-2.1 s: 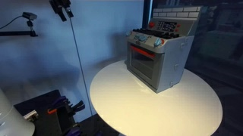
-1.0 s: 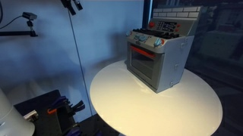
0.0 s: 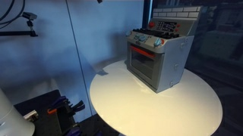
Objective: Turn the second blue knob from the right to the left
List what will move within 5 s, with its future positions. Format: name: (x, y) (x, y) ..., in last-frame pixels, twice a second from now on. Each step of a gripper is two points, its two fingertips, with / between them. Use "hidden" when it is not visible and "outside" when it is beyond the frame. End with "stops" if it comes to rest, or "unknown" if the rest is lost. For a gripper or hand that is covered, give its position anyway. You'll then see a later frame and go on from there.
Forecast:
gripper: outside/(101, 3) (115, 5)/(112, 6) (118, 7)/(116, 6) (118, 7)/(117, 6) (122, 10)/(122, 7) (129, 18)/(131, 12) (135, 25)/(137, 18) (139, 30)/(140, 23) (140, 35)/(141, 27) (140, 38)/(141, 30) (141, 38)/(142, 29)

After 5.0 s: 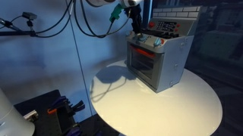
gripper: (141, 38)/(142, 29) (142, 38)/(143, 30) (142, 40)/(142, 31) (142, 39)/(142, 31) (142, 39)/(142, 31) (142, 39)/(142, 30) (143, 39)/(143, 32) (143, 39)/(143, 33) (144, 40)/(144, 35) stops

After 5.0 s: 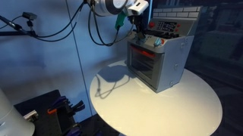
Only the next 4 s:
gripper: (145, 39)/(145, 36) (145, 39)/(144, 36) (145, 39)/(144, 36) (144, 38)/(143, 36) (144, 38)/(143, 36) (143, 31)/(139, 28) (133, 32)/(129, 28) (121, 30)/(118, 27) (108, 26)/(108, 24)

